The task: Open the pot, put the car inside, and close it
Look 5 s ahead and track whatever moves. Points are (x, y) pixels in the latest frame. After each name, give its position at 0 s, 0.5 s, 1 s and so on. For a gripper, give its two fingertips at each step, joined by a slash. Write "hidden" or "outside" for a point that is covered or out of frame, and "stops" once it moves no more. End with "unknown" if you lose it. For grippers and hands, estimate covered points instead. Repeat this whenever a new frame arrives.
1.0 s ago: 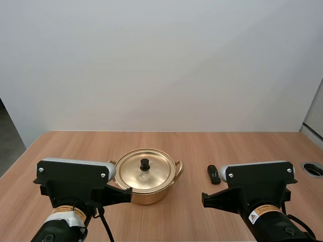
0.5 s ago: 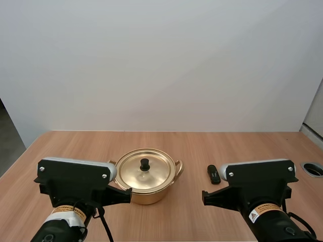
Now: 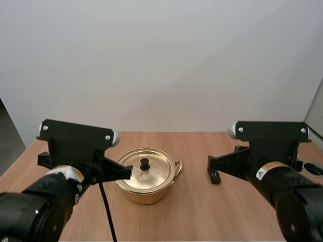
gold pot lid with black knob: (145, 170) (145, 170) (145, 170) (144, 170) (142, 170) (142, 149) (141, 97) (131, 13) (132, 1) (135, 9) (139, 69)
black toy car: (214, 174) (214, 174) (214, 174) (214, 174) (214, 174) (213, 174) (212, 169) (198, 151) (151, 163) (143, 180) (142, 184)
robot's left gripper: (101, 152)/(101, 152) (125, 143)/(125, 143) (139, 141)/(156, 151) (142, 162)/(155, 171) (139, 162)/(147, 168) (141, 150)/(148, 154) (138, 89)/(147, 93) outside outside outside (132, 60)/(143, 64)
robot's right gripper: (238, 152)/(238, 152) (230, 141)/(230, 141) (211, 147)/(230, 142) (209, 154)/(228, 150) (209, 161)/(227, 156) (207, 172)/(224, 167) (209, 177)/(219, 174) (192, 136)/(202, 132) (136, 168)/(145, 161) (143, 168)/(153, 161) (199, 116)/(199, 116)

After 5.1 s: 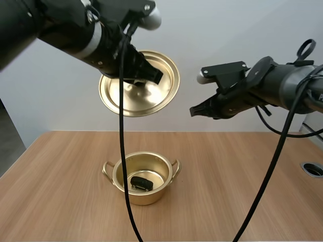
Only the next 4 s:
gold pot lid with black knob: (139, 83) (139, 130) (140, 168) (141, 169) stops
robot's left gripper: (134, 72)/(144, 77) (138, 148)/(146, 152) (138, 157)/(146, 160) (136, 152)/(147, 158) (111, 83)/(111, 83) (93, 95)/(93, 95) (100, 156)/(100, 156) (100, 167)/(100, 167) (100, 167)/(100, 167)
robot's right gripper: (209, 113)/(209, 113) (230, 110)/(230, 110) (229, 109)/(229, 109) (227, 108)/(227, 108) (214, 89)/(214, 89) (209, 93)/(209, 93) (206, 108)/(206, 108) (225, 140)/(225, 140) (228, 168)/(228, 168)

